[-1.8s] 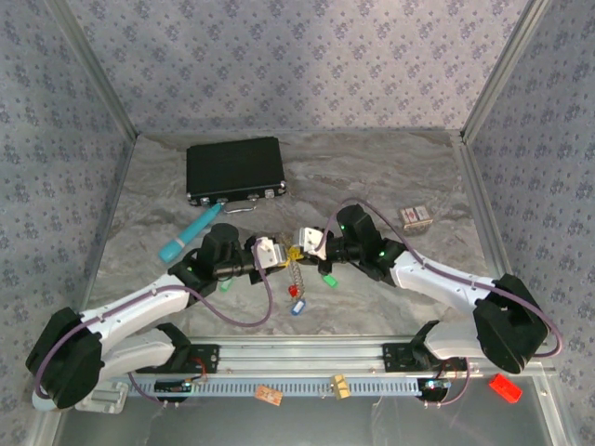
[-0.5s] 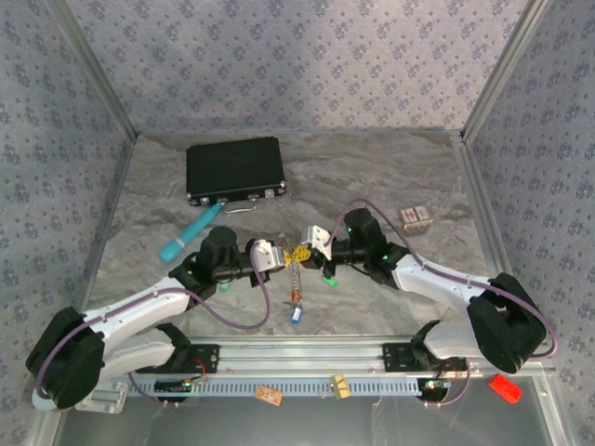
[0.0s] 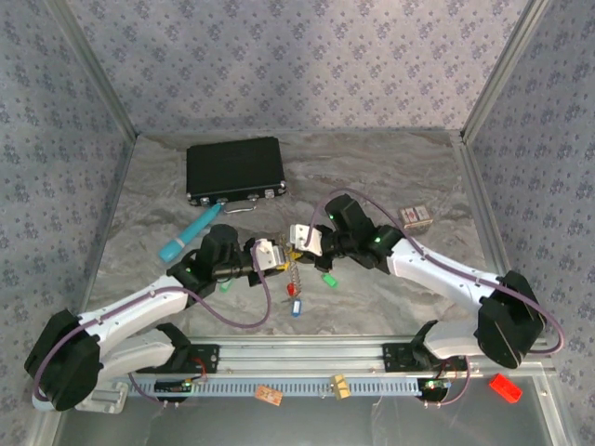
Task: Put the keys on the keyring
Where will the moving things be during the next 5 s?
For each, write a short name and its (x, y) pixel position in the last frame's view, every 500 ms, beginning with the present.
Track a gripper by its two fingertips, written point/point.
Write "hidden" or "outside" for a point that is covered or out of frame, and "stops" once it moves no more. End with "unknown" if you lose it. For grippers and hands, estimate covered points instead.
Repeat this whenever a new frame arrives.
large metal keyring with tagged keys: (294, 273) (297, 281) (294, 280) (295, 278) (297, 279) (296, 287) (294, 288) (292, 288) (290, 287) (288, 283) (287, 283)
robot's right gripper: (291, 255)/(291, 254) (295, 261)/(295, 261) (293, 260)/(293, 259) (301, 259)/(302, 252) (296, 258)/(297, 251) (304, 258)/(305, 250) (300, 260)/(302, 249) (300, 265)/(302, 255) (304, 267)/(305, 257) (310, 264)/(313, 255) (306, 268)/(308, 259)

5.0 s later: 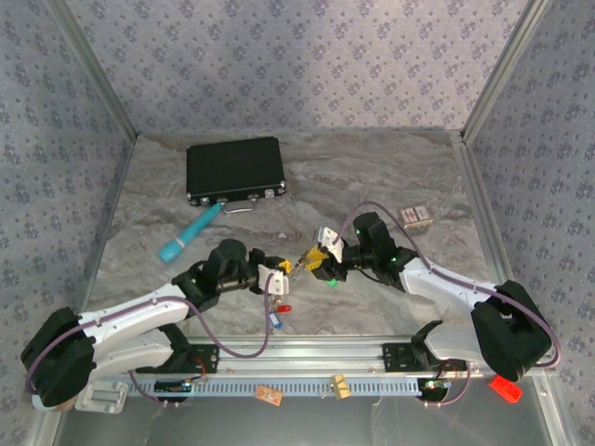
robot's left gripper: (290, 266)/(290, 266) (290, 266)/(290, 266) (290, 266)/(290, 266) (286, 263)/(286, 275) (271, 247)/(276, 262) (283, 260)/(285, 268) (285, 263)/(286, 267) stops
robot's right gripper: (306, 268)/(308, 259) (302, 266)/(303, 258) (302, 263)/(302, 261) (303, 261)/(303, 261) (301, 261)/(301, 261) (293, 261)/(293, 260) (288, 265)/(288, 264) stops

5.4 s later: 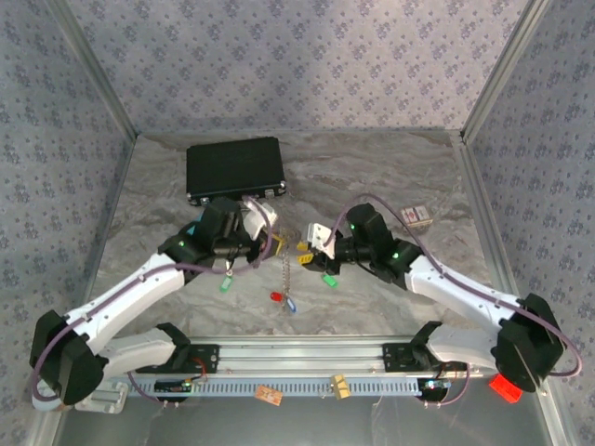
robot's left gripper: (281, 243)/(281, 243) (277, 243)/(277, 243) (287, 249)/(287, 249) (288, 251)/(288, 251) (289, 251)/(289, 251) (263, 231)/(278, 216) (273, 236)/(279, 246) (290, 257)/(291, 267) (292, 262)/(293, 264) stops
robot's right gripper: (297, 259)/(298, 250) (278, 272)/(280, 264) (288, 258)/(292, 250) (288, 255)/(292, 246) (288, 251)/(290, 248) (293, 252)/(293, 251) (297, 259)/(297, 259) (297, 262)/(297, 262) (296, 264)/(296, 263) (301, 268)/(302, 260) (300, 265)/(300, 265)

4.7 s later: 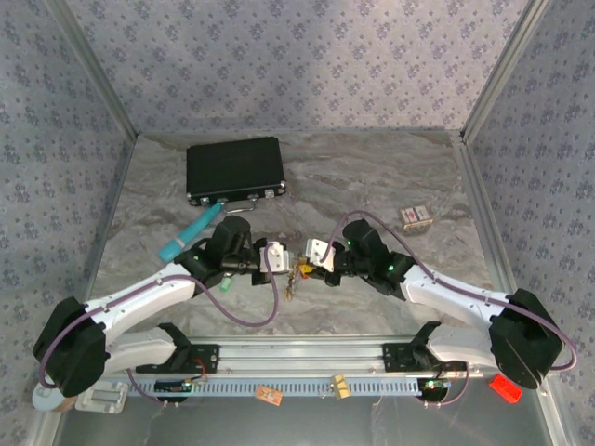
large metal keyring with tagged keys: (294, 275) (295, 275) (295, 274) (293, 271) (290, 267) (272, 242) (275, 239) (294, 257) stops
robot's left gripper: (294, 265)/(294, 265) (294, 263)/(295, 266) (294, 262)/(294, 262) (292, 256)/(292, 256) (286, 258)/(286, 258) (253, 220)/(253, 220) (281, 250)/(281, 250) (287, 270)/(287, 270) (285, 270)/(285, 270) stops
robot's right gripper: (301, 267)/(301, 262) (298, 267)/(298, 266) (300, 266)/(301, 258) (329, 248)/(337, 243) (336, 246)/(344, 242) (329, 238)/(336, 235) (336, 246)/(345, 244) (329, 272)/(337, 269) (323, 271)/(330, 269) (319, 272)/(327, 269) (318, 273)/(323, 271)

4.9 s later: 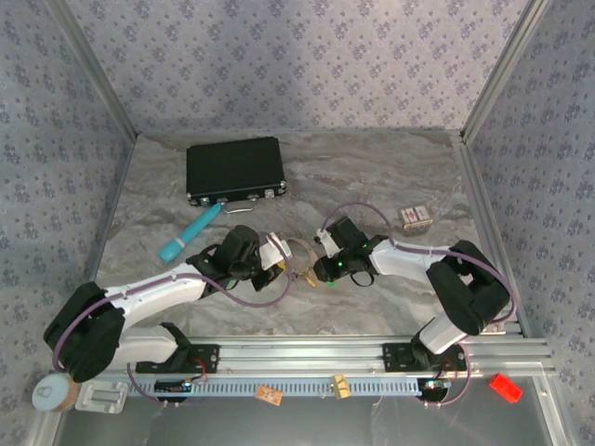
key with green tag: (328, 278) (327, 279) (340, 282) (340, 282) (339, 282) (339, 281) (338, 281) (337, 277) (332, 266) (317, 262) (299, 261)
robot's right gripper: (317, 273)/(324, 270) (322, 272)/(322, 272) (338, 272)/(344, 271) (336, 271)/(345, 270) (337, 274)/(342, 273) (338, 271)/(339, 271) (336, 273)/(340, 272) (337, 272)/(337, 271) (333, 262)/(333, 262) (316, 256)/(316, 256) (295, 259)/(295, 258)

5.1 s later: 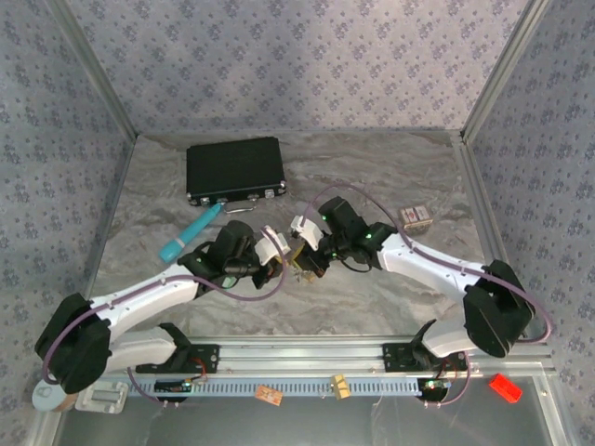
robot's right gripper: (294, 261)/(294, 261) (292, 263)/(292, 263) (290, 263)/(290, 263) (290, 261)/(290, 261) (290, 261)/(291, 261) (291, 260)/(291, 259) (290, 257)/(290, 257) (291, 254)/(291, 254) (299, 255)/(300, 255) (298, 246)/(298, 245) (294, 252)/(294, 252)

